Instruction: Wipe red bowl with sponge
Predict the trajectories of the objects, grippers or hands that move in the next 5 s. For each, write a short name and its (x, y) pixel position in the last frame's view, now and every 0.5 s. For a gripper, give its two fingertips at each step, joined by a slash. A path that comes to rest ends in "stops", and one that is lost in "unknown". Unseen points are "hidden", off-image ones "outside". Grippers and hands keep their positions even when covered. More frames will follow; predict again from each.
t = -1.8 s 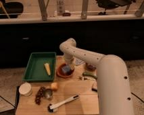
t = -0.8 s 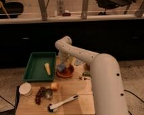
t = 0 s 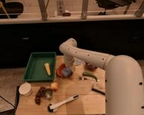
blue sponge: (67, 72) (68, 68) (64, 67) (62, 70) (65, 72) (69, 68) (65, 66) (61, 69) (63, 72) (68, 70) (66, 67)
robot's right gripper: (70, 70)/(69, 69) (72, 66)/(71, 65) (66, 65)/(65, 64) (63, 69)/(62, 68) (68, 71)/(66, 70) (72, 67)/(71, 66) (67, 65)/(66, 64) (63, 67)/(61, 67) (66, 71)/(64, 70) (70, 69)/(69, 68) (69, 65)/(68, 64)

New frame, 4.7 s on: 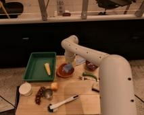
blue sponge: (68, 68) (65, 66) (62, 68) (65, 73) (69, 71) (67, 68) (65, 67) stops
robot's right gripper: (70, 66)/(69, 66) (67, 65)/(66, 64) (64, 67)/(62, 67) (67, 72)/(65, 71) (72, 69)/(71, 68) (70, 65)/(69, 65) (66, 65)/(65, 65) stops

